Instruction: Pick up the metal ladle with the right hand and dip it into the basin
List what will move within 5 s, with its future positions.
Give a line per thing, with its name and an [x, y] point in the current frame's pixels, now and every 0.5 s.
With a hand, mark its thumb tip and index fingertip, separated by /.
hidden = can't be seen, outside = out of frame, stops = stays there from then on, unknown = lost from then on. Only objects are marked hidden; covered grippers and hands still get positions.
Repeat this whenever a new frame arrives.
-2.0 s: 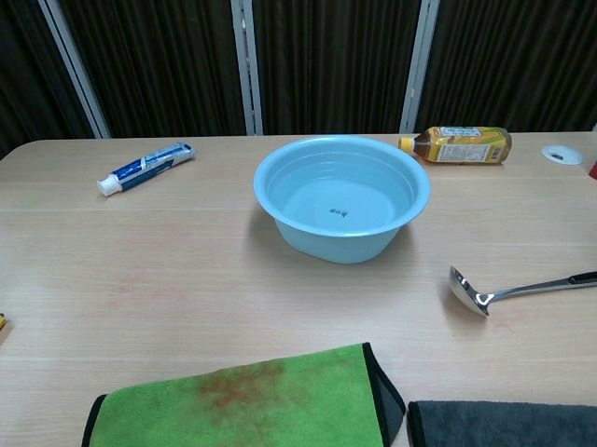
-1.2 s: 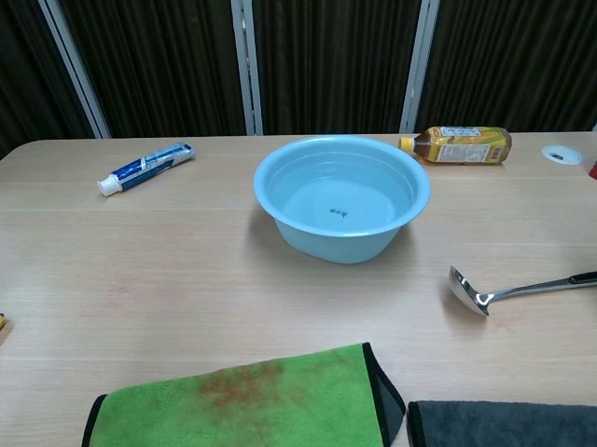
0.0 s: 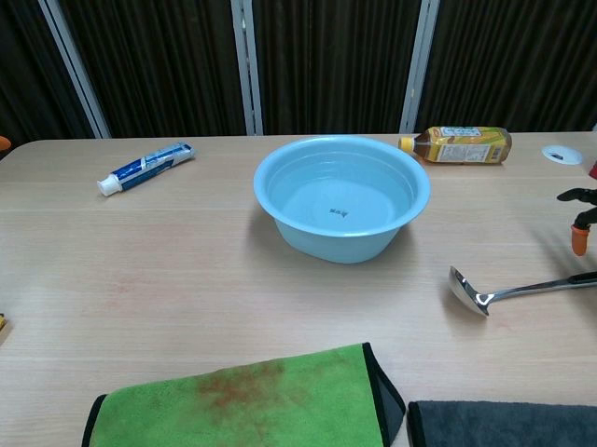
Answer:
metal ladle with black handle: [535, 289] [535, 289] [535, 289] [536, 290] [543, 293] [569, 299] [590, 297] [595, 301] [595, 298] [595, 301] [595, 290]
right robot hand: [595, 279]/[579, 253] [593, 291]/[571, 266] [593, 294]/[575, 275] [585, 294]/[570, 278] [587, 291]/[575, 277] [595, 283]/[595, 269] outside outside outside outside outside
left robot hand: [9, 144]/[0, 134] [12, 149]/[0, 138] [14, 151]/[0, 140] [13, 151]/[0, 140] [11, 149]/[0, 138] [12, 147]/[0, 136] [9, 143]/[0, 132] [8, 142]/[0, 132] [4, 138]/[0, 128] [2, 136]/[0, 126] [0, 134]/[0, 124]

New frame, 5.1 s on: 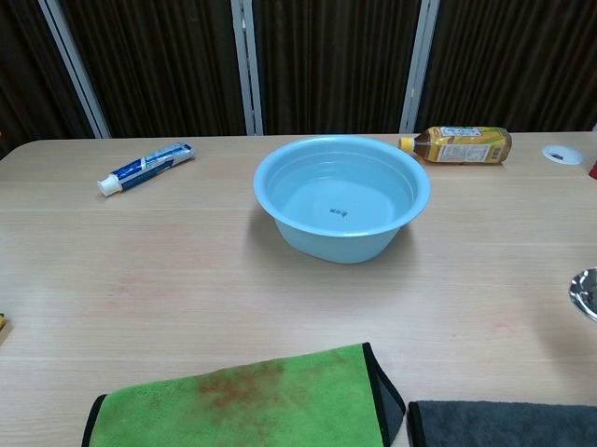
metal ladle with black handle: [595, 287] [592, 227] [559, 174] [500, 144] [470, 133] [448, 127] [432, 139] [421, 150] [428, 149] [432, 163] [421, 181]
right robot hand: outside outside outside [587, 80]/[576, 72] [552, 80]/[534, 72] [514, 86]/[500, 78] [490, 102]/[478, 94] [475, 117]/[465, 110] [479, 122]/[470, 114] [482, 142]/[473, 131] [472, 161]/[464, 149]
left robot hand: [0, 134]/[0, 124] [4, 136]/[0, 126] [5, 137]/[0, 127] [6, 139]/[0, 129] [9, 146]/[0, 135] [13, 152]/[0, 141] [10, 152]/[0, 141] [7, 153]/[0, 142] [7, 154]/[0, 142] [7, 152]/[0, 141] [4, 147]/[0, 137]

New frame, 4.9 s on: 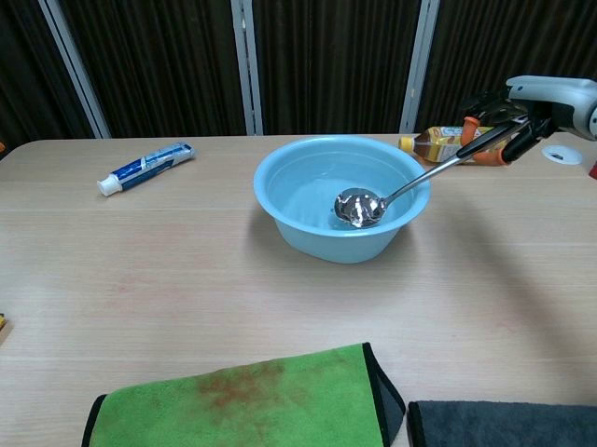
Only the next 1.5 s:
metal ladle with black handle: [423, 177] [417, 197] [419, 197] [398, 186]
right robot hand: [474, 157]/[465, 144] [465, 178]/[456, 166] [473, 173]/[464, 163] [440, 154]/[430, 144]

